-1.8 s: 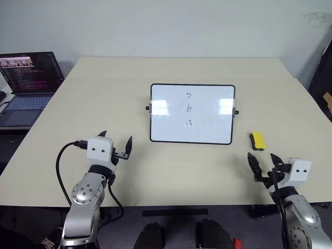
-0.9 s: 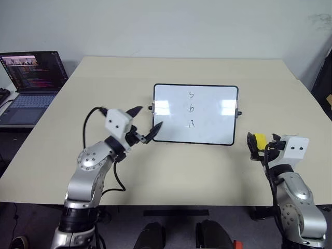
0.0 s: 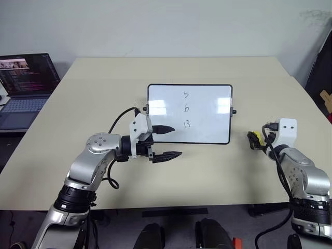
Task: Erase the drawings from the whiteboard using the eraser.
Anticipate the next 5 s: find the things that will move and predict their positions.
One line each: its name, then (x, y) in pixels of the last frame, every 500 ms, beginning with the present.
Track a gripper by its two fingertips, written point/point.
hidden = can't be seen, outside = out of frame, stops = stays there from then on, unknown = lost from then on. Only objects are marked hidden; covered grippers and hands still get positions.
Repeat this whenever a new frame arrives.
yellow and black eraser: (255, 140) (255, 140) (255, 132) (242, 117) (193, 97) (193, 95) (200, 97) (205, 96) (210, 96) (215, 123) (209, 129)
left gripper: (175, 129)/(182, 153) (174, 132)/(182, 155) (165, 126)/(176, 146) (155, 117)/(169, 134) (149, 107)/(165, 122) (148, 104)/(165, 119) (148, 104)/(165, 119) (145, 104)/(163, 119) (143, 105)/(161, 119) (139, 109)/(157, 121) (137, 110)/(156, 122)
right gripper: (248, 134)/(270, 133) (247, 135)/(261, 134) (246, 128)/(260, 127) (232, 114)/(247, 112) (186, 98)/(198, 93) (187, 97)/(199, 91) (194, 98)/(206, 93) (197, 96)/(210, 92) (200, 94)/(213, 91) (205, 122)/(218, 118) (200, 129)/(212, 124)

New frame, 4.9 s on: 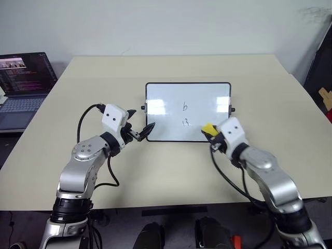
yellow and black eraser: (211, 131) (201, 121) (191, 112) (188, 99) (190, 99) (205, 120) (203, 125) (196, 121) (189, 117) (189, 126) (190, 121)
left gripper: (136, 110)/(155, 122) (139, 109)/(157, 122) (142, 108)/(160, 121) (144, 109)/(162, 122) (144, 109)/(162, 122) (144, 111)/(161, 125) (143, 115)/(161, 129) (144, 120)/(161, 134) (149, 121)/(165, 135) stops
right gripper: (202, 131)/(214, 126) (193, 123)/(204, 116) (185, 115)/(195, 107) (183, 102)/(192, 94) (185, 103)/(194, 94) (195, 119)/(207, 114) (194, 124)/(205, 119) (189, 122)/(198, 115) (183, 120)/(192, 112) (185, 130)/(191, 120) (186, 125)/(192, 116)

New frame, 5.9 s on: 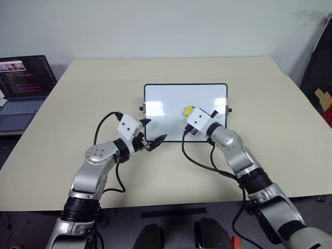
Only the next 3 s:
yellow and black eraser: (191, 113) (183, 115) (195, 109) (248, 121) (256, 129) (260, 137) (261, 139)
left gripper: (151, 120)/(167, 134) (153, 121)/(168, 135) (154, 118)/(170, 133) (195, 114)/(202, 141) (207, 121)/(213, 148) (211, 120)/(218, 148) (208, 120)/(215, 147)
right gripper: (188, 117)/(194, 107) (179, 119)/(185, 109) (190, 113)/(195, 102) (241, 122)/(252, 115) (247, 128)/(262, 123) (248, 132)/(268, 129) (247, 130)/(271, 127)

